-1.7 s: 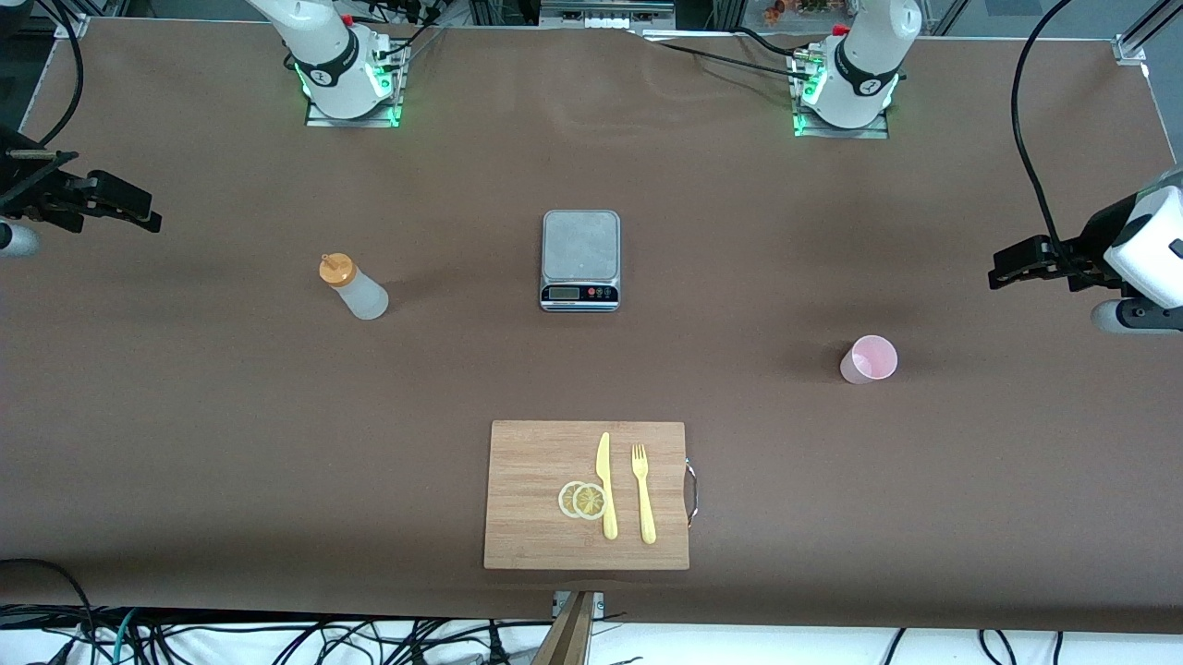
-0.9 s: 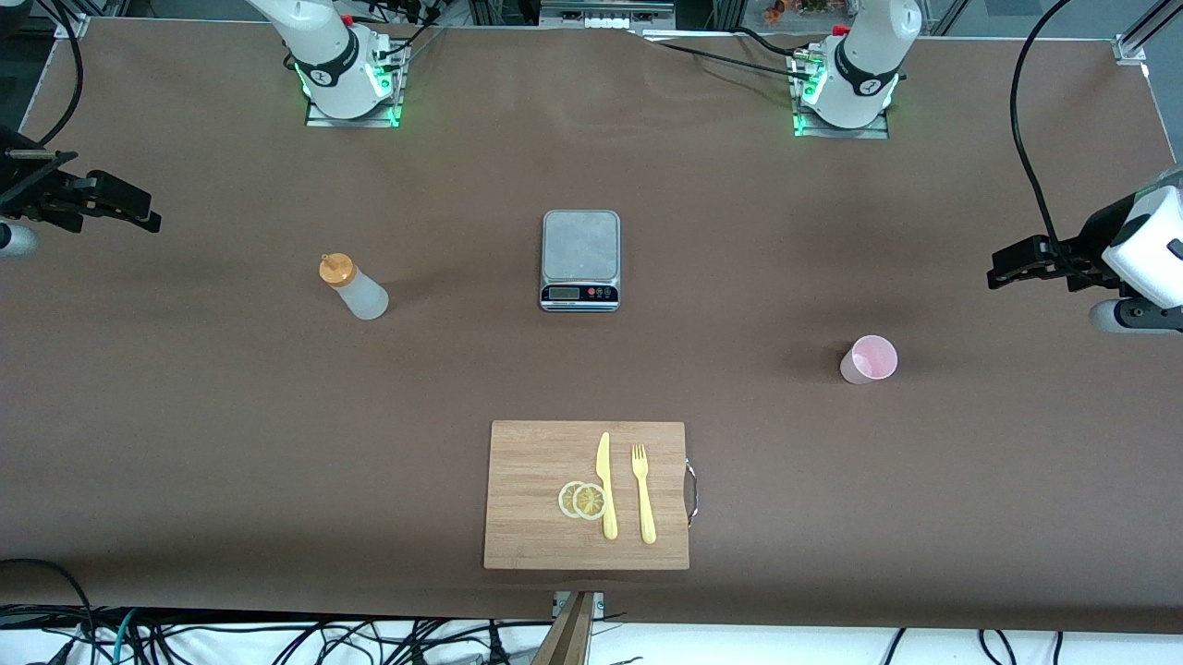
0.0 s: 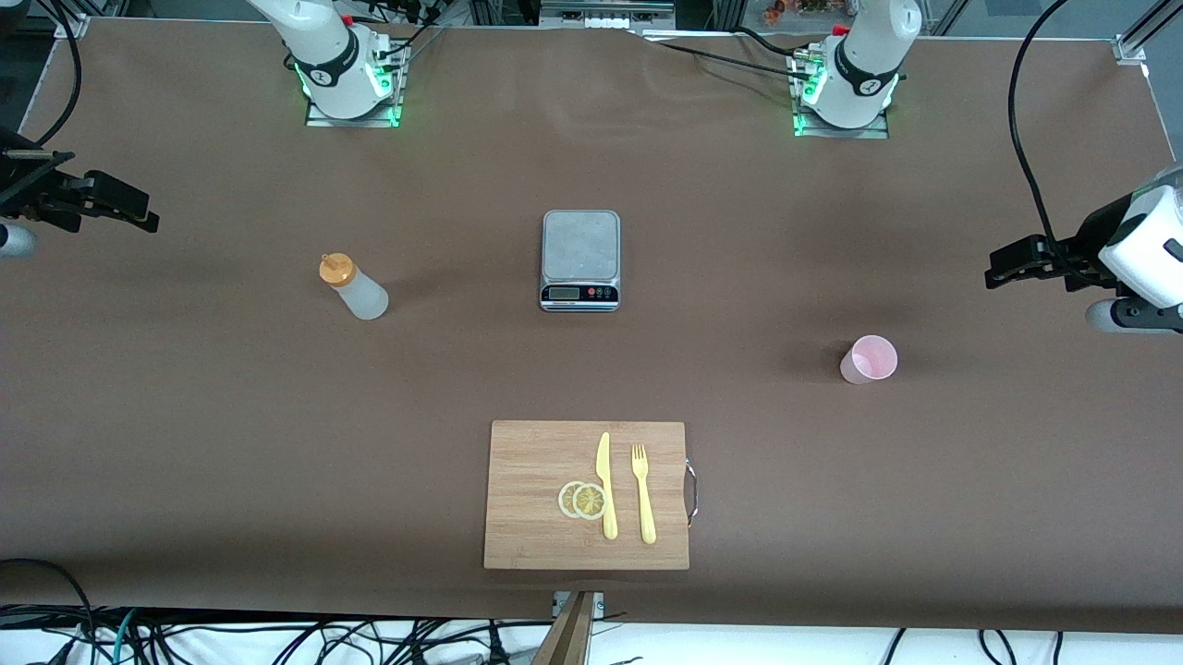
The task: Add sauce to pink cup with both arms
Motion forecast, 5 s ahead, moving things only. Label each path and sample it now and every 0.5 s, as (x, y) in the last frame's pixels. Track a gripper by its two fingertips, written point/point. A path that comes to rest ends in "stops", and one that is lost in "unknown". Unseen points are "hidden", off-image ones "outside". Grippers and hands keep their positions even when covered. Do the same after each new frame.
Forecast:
pink cup: (869, 360) (869, 360) (869, 360) (869, 360) (869, 360) (869, 360) (869, 360) (869, 360) (859, 356) (792, 339) (680, 285)
robot's left gripper: (990, 281)/(1063, 283) (987, 280)/(1060, 283) (983, 284)/(1055, 286) (948, 328)/(1013, 330) (894, 358)/(950, 360) (885, 364)/(936, 366) (880, 360)/(929, 363) (877, 358)/(902, 359) (885, 360)/(886, 360) (810, 340)/(811, 340) (679, 279)/(681, 279)

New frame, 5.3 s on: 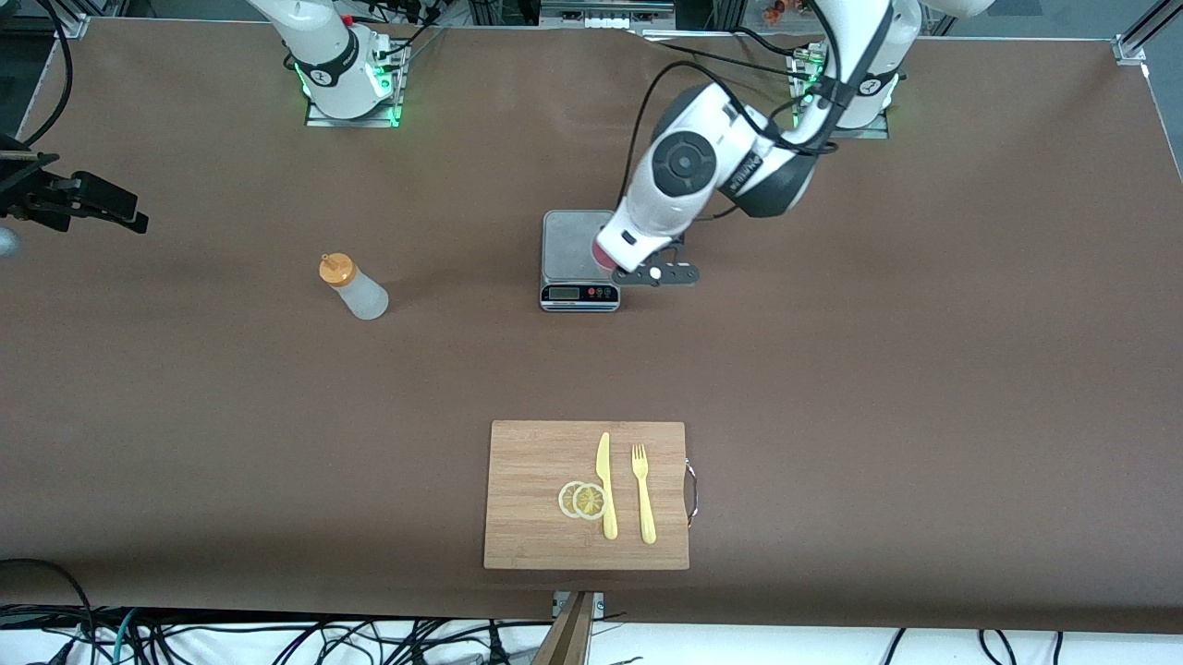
pink cup: (612, 251) (581, 239) stops
robot's left gripper: (630, 247)/(633, 247) (599, 231)/(601, 231) (596, 232)/(598, 232) (590, 234)/(594, 234) (576, 230)/(607, 228) (615, 236)/(673, 234) (765, 296)/(829, 294) (927, 295)/(992, 296) (960, 289)/(1026, 294) stops
robot's right gripper: (70, 224)/(142, 226) (70, 224)/(142, 226) (69, 224)/(140, 226) (69, 224)/(140, 226) (77, 214)/(147, 216) (104, 207)/(171, 195) (167, 248)/(205, 206) (223, 275)/(236, 222) (274, 306)/(272, 254) (323, 313)/(317, 265) (366, 309)/(356, 265)

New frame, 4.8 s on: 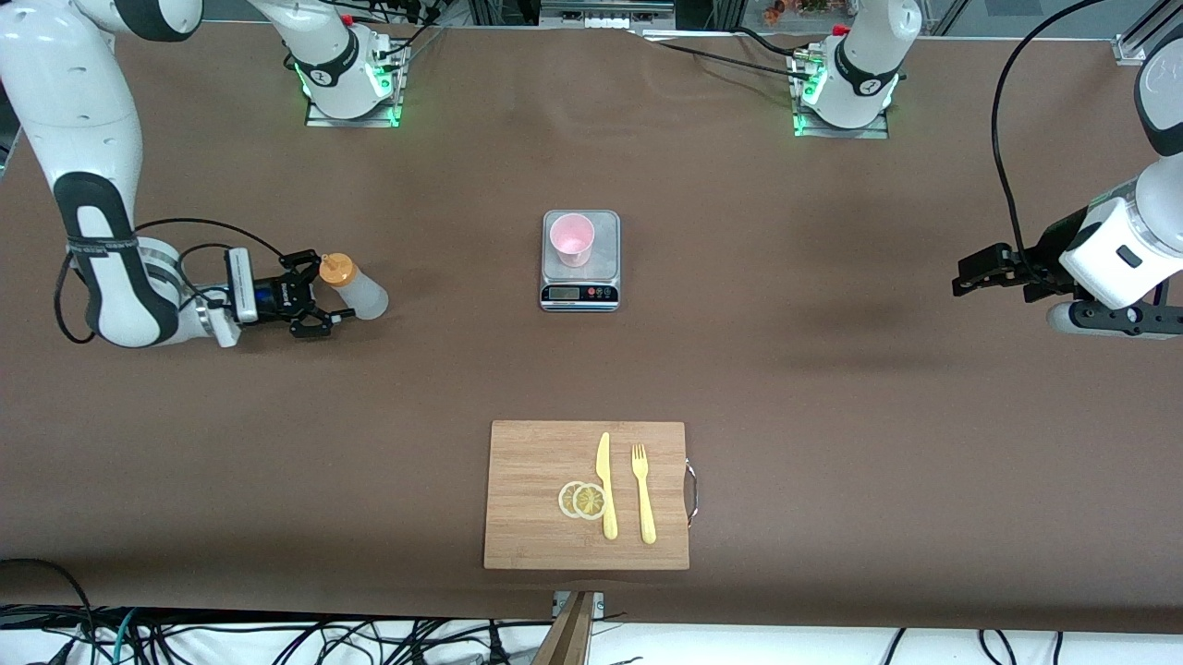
sauce bottle with orange cap: (355, 286) (367, 287) (379, 288) (419, 266) (462, 260) (504, 254) (503, 235) stops
robot's right gripper: (355, 309)/(346, 264) (374, 295)/(368, 271) (396, 293)/(389, 274) (431, 281)/(423, 261) (477, 279)/(472, 259) (493, 269)/(492, 251) (498, 249)/(499, 231) (490, 242)/(491, 224) stops

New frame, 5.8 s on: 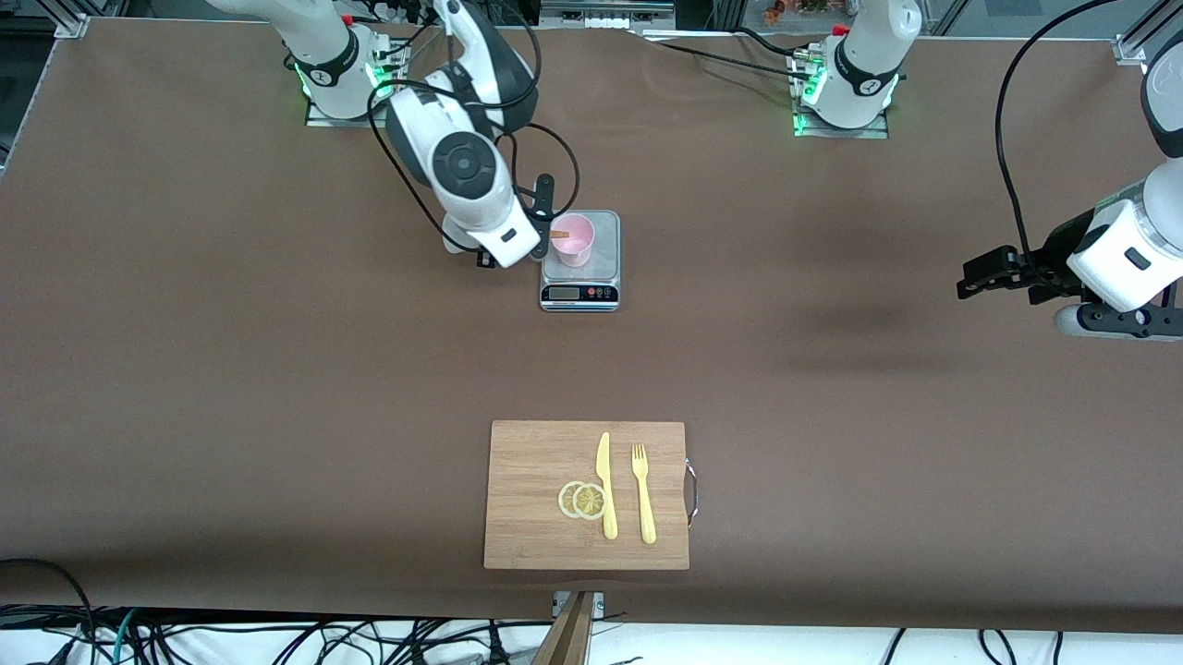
sauce bottle with orange cap: (494, 235) (440, 239) (387, 245) (347, 271) (339, 299) stops
robot's right gripper: (494, 247)/(496, 229) (463, 250)/(464, 230) (395, 256)/(391, 236) (364, 279)/(359, 261) (359, 303)/(354, 286) (360, 311)/(352, 285) (337, 322)/(322, 279) (259, 303)/(238, 252) (225, 286)/(211, 230) (140, 239)/(167, 185) (113, 207)/(178, 190)

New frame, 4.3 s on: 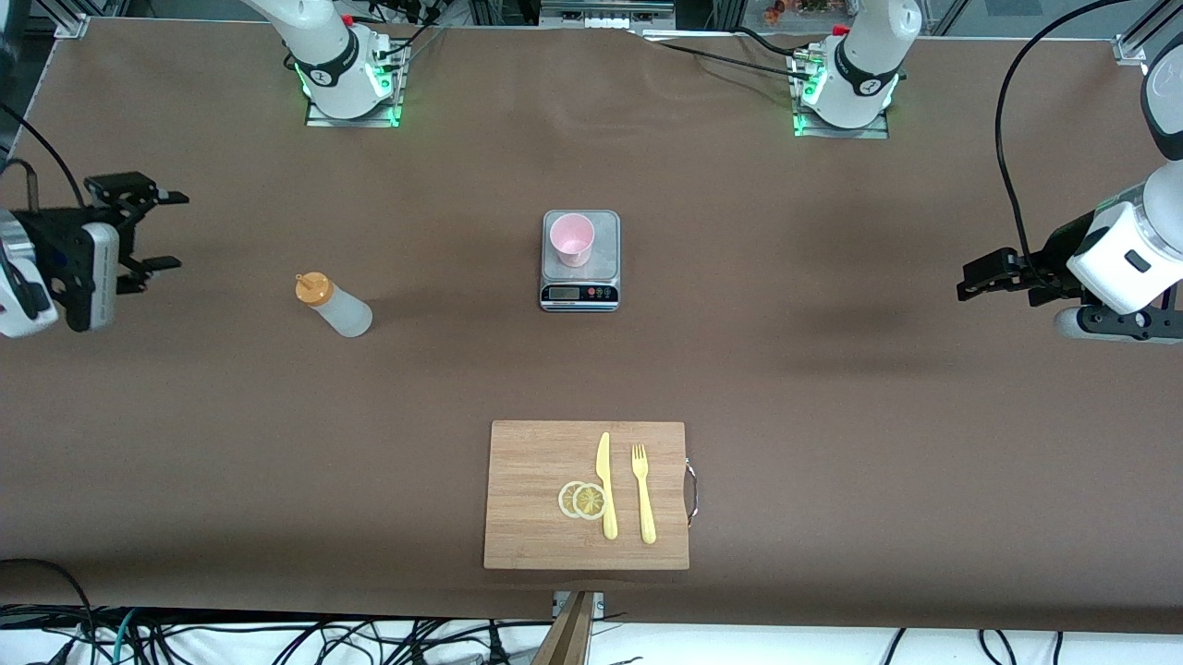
robot's right gripper: (176, 257)/(185, 199) (115, 220)/(167, 184) (108, 216)/(176, 208) (89, 232)/(158, 233) (91, 220)/(160, 222) stops

